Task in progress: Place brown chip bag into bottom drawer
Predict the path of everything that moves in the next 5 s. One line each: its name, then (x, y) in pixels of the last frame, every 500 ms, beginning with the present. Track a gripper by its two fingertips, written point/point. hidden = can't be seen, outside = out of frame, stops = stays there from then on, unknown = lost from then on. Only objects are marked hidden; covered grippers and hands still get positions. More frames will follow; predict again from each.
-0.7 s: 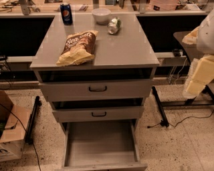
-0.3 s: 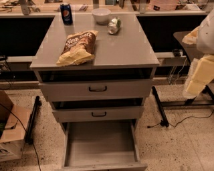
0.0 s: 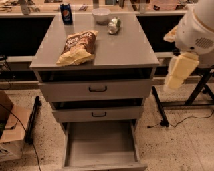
brown chip bag: (78, 48) (78, 48) (78, 48) (78, 48) (78, 48) (78, 48) (78, 48) (77, 48) (76, 49) (78, 53) (84, 61)
robot gripper: (169, 90)/(165, 38) (139, 82)/(136, 35) (116, 73)/(113, 30) (104, 69)/(103, 30) (96, 67)/(97, 33) (90, 66)/(93, 37) (84, 65)/(89, 42) (82, 61)/(84, 51) (82, 58)/(83, 53) (85, 58)/(86, 54) (93, 64)/(94, 60)

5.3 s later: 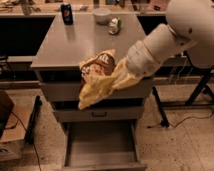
brown chip bag: (97, 77) (120, 126) (122, 135) (114, 136) (110, 137) (110, 143) (104, 143) (100, 144) (99, 150) (100, 153) (101, 156)
robot gripper: (112, 87)/(112, 81) (128, 116)/(127, 111) (130, 134)/(128, 129) (118, 131)/(116, 127) (114, 131)/(112, 127) (112, 133)/(110, 129) (107, 136)/(104, 133) (103, 140)/(101, 137) (102, 144)/(100, 140) (102, 149)/(100, 145) (102, 153)/(101, 150)

